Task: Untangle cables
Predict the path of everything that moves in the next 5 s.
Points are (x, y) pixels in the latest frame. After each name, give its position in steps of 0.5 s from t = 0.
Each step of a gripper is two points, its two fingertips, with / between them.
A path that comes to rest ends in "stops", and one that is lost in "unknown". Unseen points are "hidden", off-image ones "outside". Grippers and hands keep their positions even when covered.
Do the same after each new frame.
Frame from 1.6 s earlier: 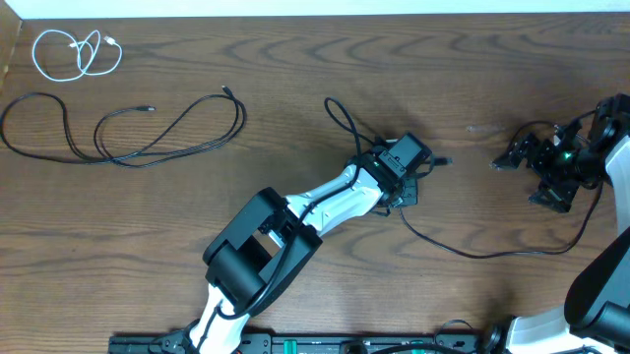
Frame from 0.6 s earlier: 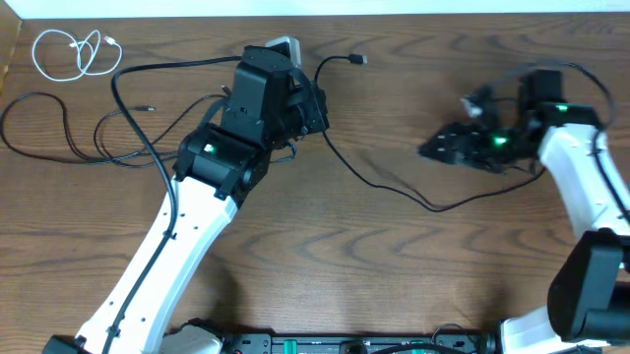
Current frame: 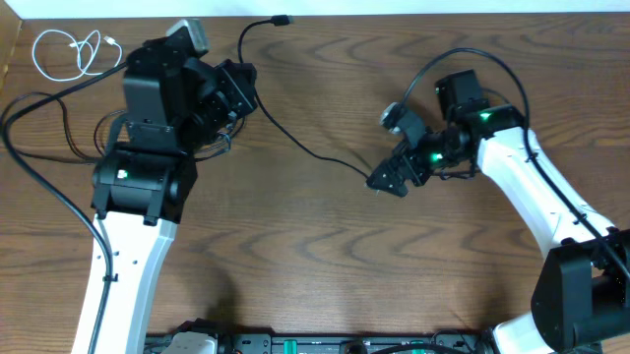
short black USB cable: (335, 133) (335, 130) (334, 129) (332, 138) (330, 147) (334, 136) (359, 127) (370, 116) (366, 118) (368, 127) (370, 134)
robot's left gripper: (250, 71)/(252, 70) (254, 71)/(255, 69) (242, 66)/(243, 65) (239, 66)/(240, 65) (223, 107)/(237, 89) (241, 117)/(260, 103) (274, 106)/(286, 91) (305, 111)/(318, 98) (321, 110)/(335, 106) (349, 109)/(367, 111) (354, 112)/(371, 114)
robot's right gripper: (369, 181)/(393, 156) (349, 190)/(361, 159) (354, 187)/(362, 170) (358, 178)/(358, 178) (340, 161)/(340, 161) (340, 127)/(340, 127) (364, 98)/(364, 98) (367, 55)/(367, 55) (373, 64)/(373, 64) (376, 67)/(376, 67) (364, 74)/(364, 74)

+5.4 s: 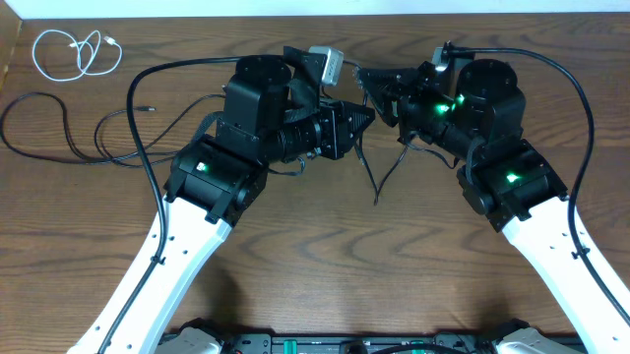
short black USB cable: (370, 138) (368, 143) (358, 169) (346, 175) (334, 181) (328, 187) (326, 194) (323, 201) (307, 198) (292, 195) (280, 194)
robot's left gripper: (361, 111)/(371, 113) (366, 111)/(367, 111) (346, 129)/(348, 129) (326, 140)/(327, 140) (322, 142)/(324, 142) (314, 141)/(315, 141) (313, 142)/(314, 142) (315, 141)/(317, 141) (267, 127)/(268, 126) (240, 117)/(242, 116) (217, 115)/(219, 113)
robot's right gripper: (361, 76)/(361, 76) (363, 79)/(363, 79) (419, 91)/(419, 91) (412, 82)/(431, 101) (365, 123)/(403, 112) (325, 150)/(343, 118) (298, 170)/(306, 133) (283, 153)/(284, 153) (307, 165)/(307, 165) (296, 185)/(296, 185) (285, 191)/(285, 191)

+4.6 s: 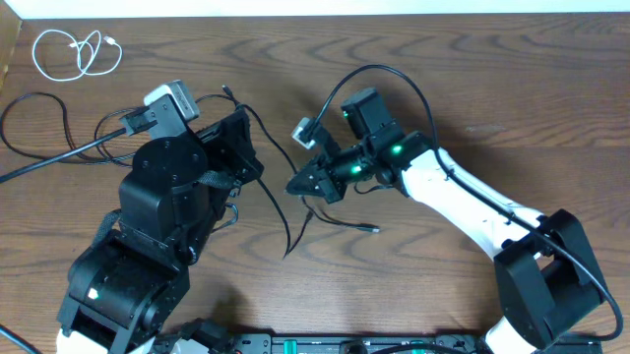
short black USB cable: (288, 195) (278, 194) (268, 194) (258, 194) (238, 199) (210, 202) (179, 207) (150, 215) (128, 222) (115, 226) (102, 230)
robot's left gripper: (239, 116)/(241, 115) (210, 114)/(212, 112) (189, 111)/(191, 110) (177, 114)/(179, 113) (169, 134)/(171, 133) (131, 144)/(132, 142) (54, 174)/(55, 172) (0, 199)/(1, 197) outside outside outside
robot's right gripper: (290, 187)/(290, 187) (279, 199)/(279, 199) (265, 225)/(265, 225) (283, 214)/(283, 214) (280, 219)/(293, 206) (282, 219)/(296, 205) (282, 219)/(297, 205) (283, 217)/(298, 203) (284, 217)/(300, 202) (285, 213)/(303, 197) (285, 213)/(303, 197)

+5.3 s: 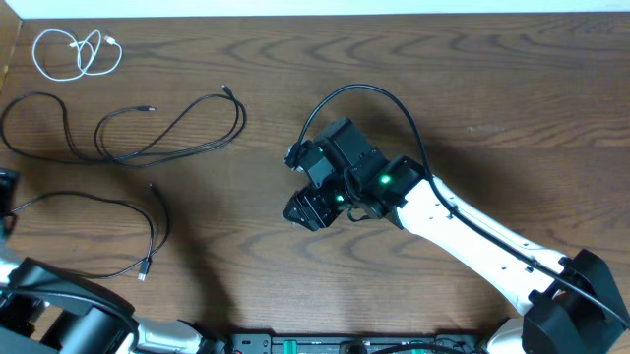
short black USB cable: (94, 233) (90, 234) (89, 234) (89, 234) (96, 243) (96, 243) (104, 239) (107, 237) (108, 237) (108, 236) (104, 228)
robot's left gripper: (3, 214)/(12, 174) (121, 211)/(142, 178) (137, 225)/(158, 203) (149, 224)/(151, 222) (168, 231)/(169, 229) (157, 249)/(184, 213) (107, 241)/(127, 198) (81, 288)/(79, 242) (90, 299)/(84, 263) (100, 301)/(94, 271) (96, 267)/(94, 261)

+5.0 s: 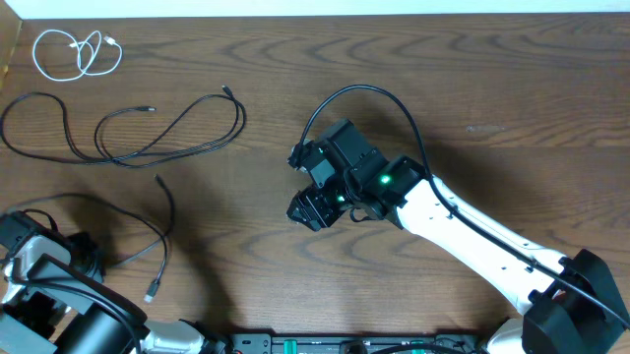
short black USB cable: (104, 228) (96, 221) (88, 216) (87, 216) (87, 216) (88, 216) (88, 216) (91, 219) stops
robot's left gripper: (96, 267)/(94, 261) (89, 245)/(89, 243) (80, 257)/(72, 214) (130, 194)/(147, 156) (139, 180)/(141, 176) (157, 184)/(158, 183) (175, 197)/(176, 196) (168, 209)/(169, 207) (117, 194)/(124, 183) (115, 242)/(135, 210) (128, 243)/(145, 218)

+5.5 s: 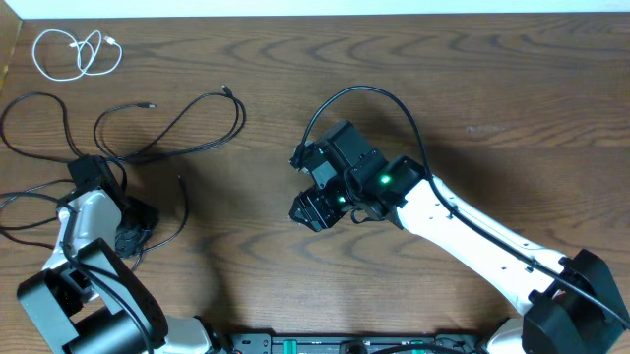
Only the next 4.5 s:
robot's left gripper: (138, 243)/(145, 232) (146, 237)/(147, 235) (132, 247)/(145, 222) (89, 262)/(95, 227) (81, 292)/(79, 259) (81, 284)/(80, 266) (71, 259)/(71, 257) (65, 256)/(66, 240) (62, 263)/(65, 229) (156, 212)/(172, 185)
robot's right gripper: (292, 215)/(312, 199) (292, 215)/(312, 199) (293, 215)/(312, 200) (295, 217)/(314, 202) (296, 216)/(316, 201) (295, 215)/(315, 200) (296, 216)/(316, 200) (296, 216)/(316, 200) (295, 216)/(316, 199) (290, 213)/(326, 187)

